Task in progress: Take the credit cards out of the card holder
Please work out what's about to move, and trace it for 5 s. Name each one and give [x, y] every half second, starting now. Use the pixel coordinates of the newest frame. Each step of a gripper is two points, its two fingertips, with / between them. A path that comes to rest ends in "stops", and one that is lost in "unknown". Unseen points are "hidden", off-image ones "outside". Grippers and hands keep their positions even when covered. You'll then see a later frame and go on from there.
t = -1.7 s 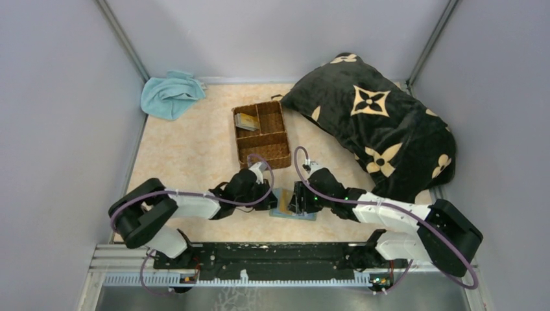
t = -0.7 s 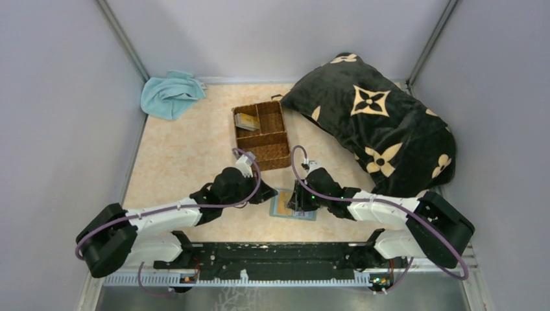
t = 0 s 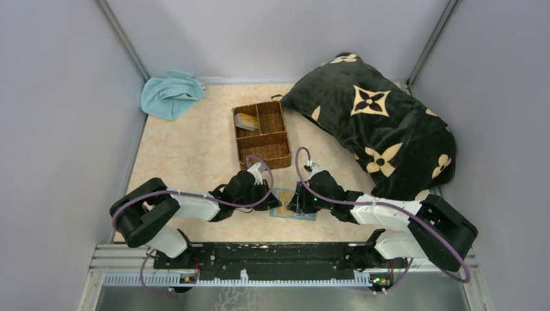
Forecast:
gold credit card: [285, 203] [285, 203] [285, 203] [285, 203] [284, 203] [285, 203] [286, 203] [286, 200] [286, 198] [287, 196] [293, 194]
silver credit card: [303, 205] [303, 205] [303, 205] [303, 205] [303, 205] [303, 209] [302, 209] [302, 201] [301, 193] stops
robot's right gripper: [288, 207]/[294, 207] [287, 207]/[294, 207] [286, 207]/[293, 206] [285, 206]/[294, 206] [282, 205]/[291, 204] [284, 208]/[292, 208] [283, 207]/[290, 206] [284, 204]/[290, 204] [280, 198]/[284, 198] [281, 198]/[285, 199] [288, 194]/[291, 194]

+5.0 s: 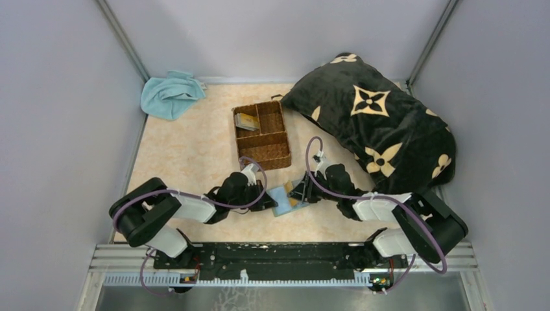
gold credit card: [293, 193] [294, 195] [288, 206] [283, 210] [263, 158] [248, 118] [244, 115] [245, 116] [246, 119] stops
robot's left gripper: [276, 203]/[276, 203] [272, 200]/[281, 200] [275, 197]/[281, 202] [281, 208]/[281, 208] [265, 162]/[265, 162] [242, 109]/[242, 109] [240, 110]/[240, 110] [245, 113]/[245, 113] [244, 112]/[244, 112] [226, 111]/[227, 111] [277, 168]/[278, 168]
robot's right gripper: [288, 194]/[291, 194] [297, 195]/[297, 195] [289, 206]/[289, 206] [286, 210]/[286, 210] [294, 187]/[300, 185] [295, 189]/[302, 188] [295, 190]/[302, 189] [295, 189]/[302, 188] [295, 189]/[302, 188] [296, 189]/[303, 187] [301, 186]/[308, 185]

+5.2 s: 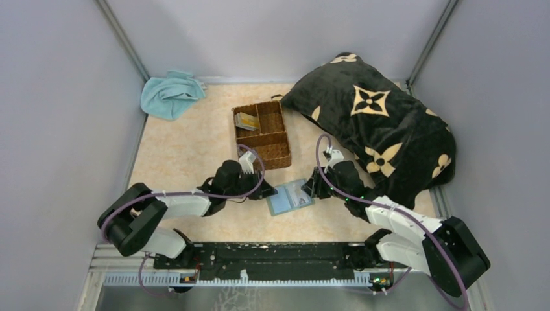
blue-green card holder: [289, 197] [281, 196] [276, 196] [272, 196] stops
silver credit card: [298, 194] [291, 195] [285, 196] [282, 197] stops
robot's right gripper: [302, 187]/[309, 186] [303, 198]/[313, 197] [286, 207]/[294, 204] [283, 194]/[290, 191] [281, 190]/[291, 186] [285, 187]/[290, 186] [292, 184]/[297, 185] [293, 191]/[298, 191] [294, 197]/[299, 198] stops

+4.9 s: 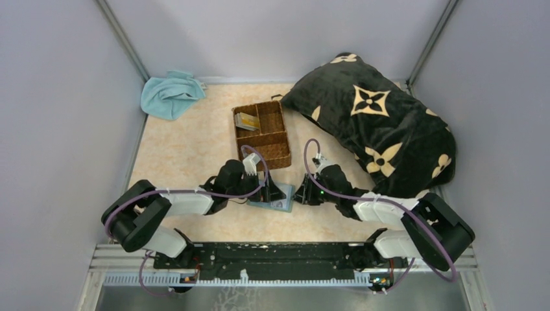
silver credit card: [278, 197] [278, 195] [278, 194] [278, 194] [277, 194] [275, 195] [271, 194] [267, 193] [264, 191] [262, 188] [260, 184]
robot's left gripper: [272, 195]/[285, 196] [271, 196]/[285, 197] [273, 197]/[284, 196] [276, 191]/[285, 190] [279, 195]/[286, 195] [282, 197]/[289, 197] [277, 193]/[284, 194] [265, 190]/[273, 190] [264, 196]/[268, 196] [264, 196]/[264, 196] [256, 187]/[256, 187]

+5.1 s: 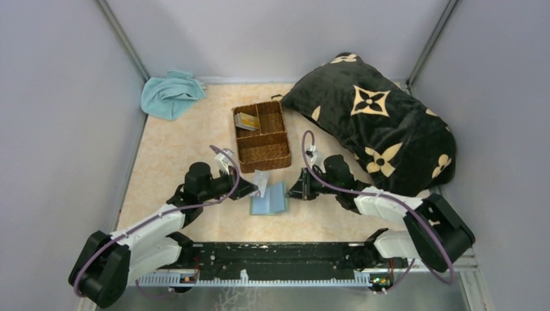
silver credit card: [260, 183] [263, 187] [262, 182] [268, 183] [272, 184] [271, 195] [271, 211] [272, 215] [273, 215] [271, 205] [270, 195]
robot's left gripper: [257, 187]/[257, 187] [260, 190]/[260, 190] [261, 183]/[261, 183] [268, 188]/[268, 188] [271, 186]/[271, 186] [273, 190]/[273, 194] [274, 193]/[275, 198] [273, 202]/[273, 206] [275, 210]/[275, 210] [271, 193]/[271, 193] [265, 181]/[265, 181]
robot's right gripper: [286, 194]/[286, 194] [285, 186]/[290, 184] [279, 191]/[283, 186] [274, 194]/[278, 189] [275, 191]/[275, 191] [279, 200]/[279, 200] [278, 223]/[278, 223] [279, 224]/[279, 224] [279, 224]/[279, 224] [281, 193]/[287, 186] [279, 189]/[283, 184]

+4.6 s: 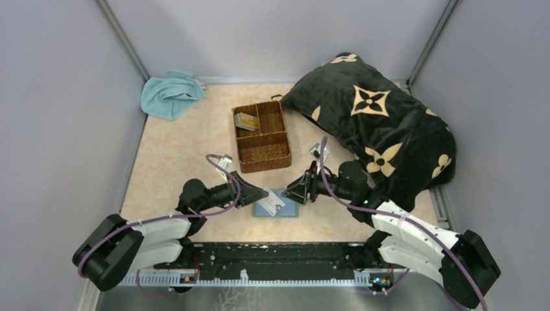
silver credit card: [271, 202] [270, 193] [270, 189] [271, 190] [271, 190] [266, 161] [254, 127] [247, 117] stops
robot's left gripper: [268, 192]/[268, 192] [265, 181]/[265, 181] [266, 180]/[266, 180] [268, 183]/[268, 184] [264, 184]/[264, 184] [262, 166]/[262, 166] [244, 116]/[244, 116] [240, 114]/[240, 114] [244, 110]/[244, 110] [235, 112]/[242, 109] [227, 122]/[239, 119]
robot's right gripper: [281, 193]/[286, 186] [278, 188]/[282, 184] [277, 188]/[277, 188] [278, 189]/[278, 189] [279, 190]/[279, 190] [290, 177]/[298, 172] [297, 182]/[307, 179] [296, 184]/[307, 181] [297, 184]/[308, 181] [296, 185]/[306, 182] [297, 183]/[300, 182]

